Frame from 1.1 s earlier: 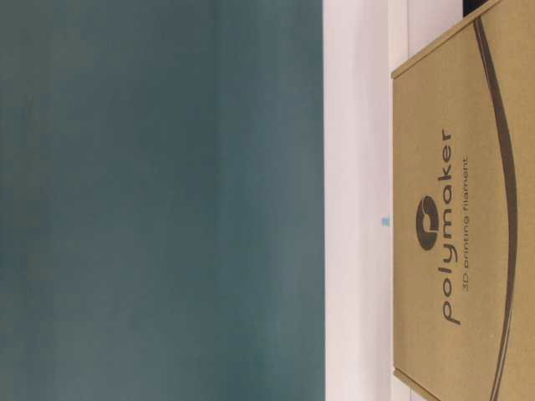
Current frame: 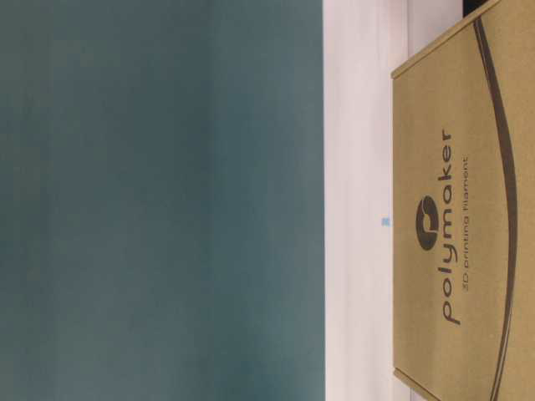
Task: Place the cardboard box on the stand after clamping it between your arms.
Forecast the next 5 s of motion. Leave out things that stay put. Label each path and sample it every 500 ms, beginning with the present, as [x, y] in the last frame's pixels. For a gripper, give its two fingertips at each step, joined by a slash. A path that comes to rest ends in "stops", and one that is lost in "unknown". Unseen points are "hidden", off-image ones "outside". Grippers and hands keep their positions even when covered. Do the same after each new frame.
brown Polymaker cardboard box: [502, 219] [502, 219] [502, 220] [485, 225] [400, 220] [328, 215] [308, 211] [297, 208] [315, 206] [324, 204] [328, 201]
left black gripper: outside outside outside outside outside outside outside [292, 377]/[297, 383] [306, 361]/[311, 368] [313, 351]/[318, 358] [315, 344]/[320, 351]
right black gripper: outside outside [501, 15]/[504, 8] [489, 35]/[493, 28] [407, 34]/[411, 26] [339, 34]/[344, 26] [328, 36]/[333, 28] [324, 41]/[329, 33] [345, 54]/[349, 46] [350, 59]/[354, 51] [345, 59]/[350, 51]

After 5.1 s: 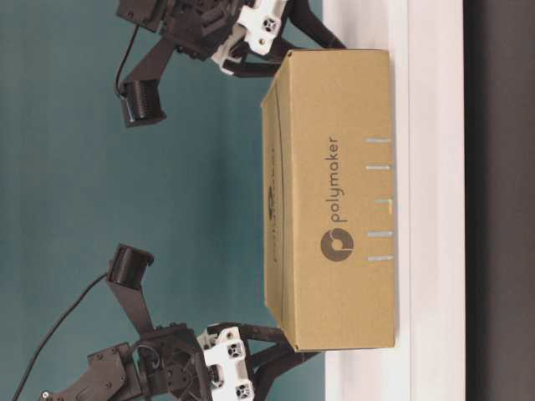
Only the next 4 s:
left black gripper: [316, 343]/[321, 349] [296, 343]/[300, 351] outside outside outside outside outside outside outside
right black gripper: [344, 58]/[349, 51] [335, 49]/[341, 42] outside outside outside outside outside outside outside

